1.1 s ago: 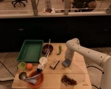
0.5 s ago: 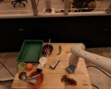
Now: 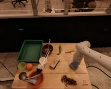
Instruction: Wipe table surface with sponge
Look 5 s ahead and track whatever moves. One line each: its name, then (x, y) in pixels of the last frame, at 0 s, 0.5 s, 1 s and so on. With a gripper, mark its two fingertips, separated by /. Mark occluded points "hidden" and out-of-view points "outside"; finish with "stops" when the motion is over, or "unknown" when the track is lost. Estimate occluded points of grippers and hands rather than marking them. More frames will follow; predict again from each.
blue sponge: (74, 65) (69, 64) (67, 64) stops
robot's right gripper: (76, 63)/(75, 63) (71, 61)/(70, 61) (68, 62)/(67, 62) stops

